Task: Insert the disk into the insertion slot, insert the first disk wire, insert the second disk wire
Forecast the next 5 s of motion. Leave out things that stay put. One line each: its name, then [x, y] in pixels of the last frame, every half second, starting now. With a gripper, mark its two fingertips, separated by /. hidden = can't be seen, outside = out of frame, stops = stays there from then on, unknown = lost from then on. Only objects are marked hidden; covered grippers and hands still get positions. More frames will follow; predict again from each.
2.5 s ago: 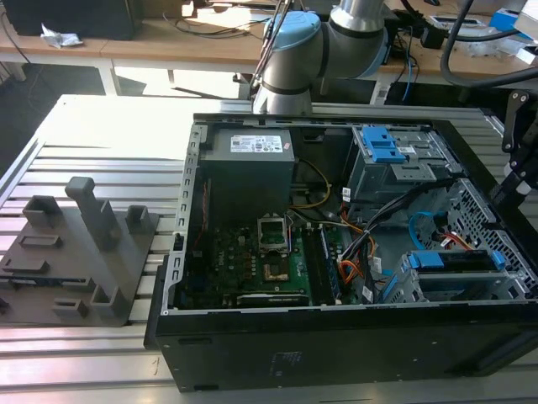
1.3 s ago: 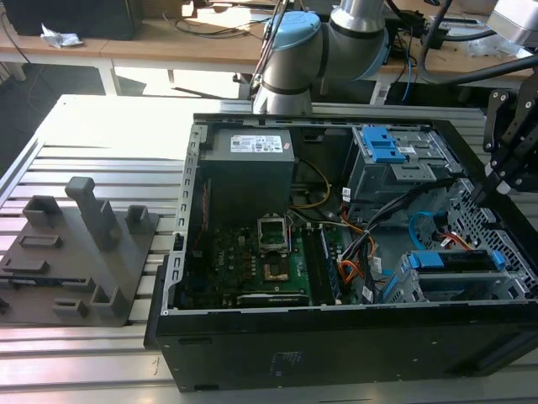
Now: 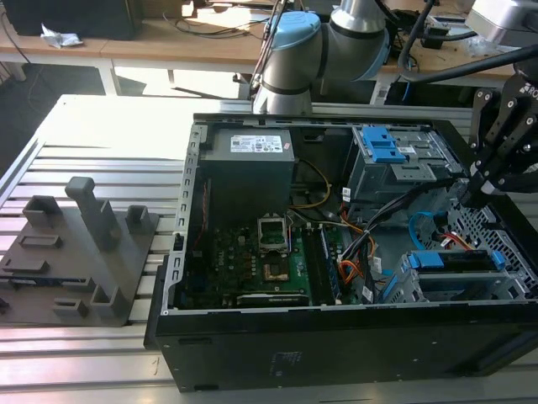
gripper: [468, 200]/[469, 201] [462, 197]/[462, 197] [457, 190]/[457, 190] [453, 184]/[460, 196] [449, 178]/[459, 195] [445, 183]/[458, 200] [441, 189]/[454, 206] [437, 196]/[450, 213] [434, 203]/[447, 220] [431, 211]/[444, 228] [430, 214]/[443, 231]

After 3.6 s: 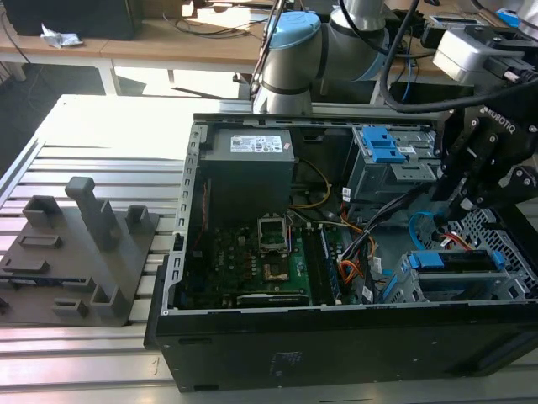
gripper: [437, 197]/[450, 214] [433, 204]/[446, 221] [431, 212]/[444, 229] [430, 214]/[443, 231] [435, 220]/[438, 225] [436, 222]/[439, 226] [442, 235]/[446, 239] [447, 241]/[451, 246] stops

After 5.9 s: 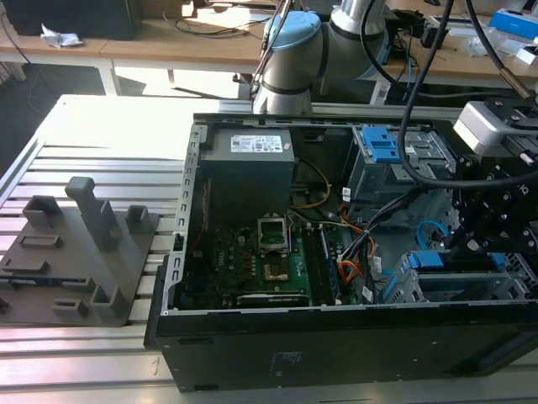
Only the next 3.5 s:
gripper: [453, 247]/[456, 251] [454, 248]/[457, 252] [456, 249]/[458, 254] [457, 254]/[460, 258] [456, 251]/[462, 261] [459, 243]/[468, 258] [470, 233]/[474, 239] [481, 221]/[481, 221]

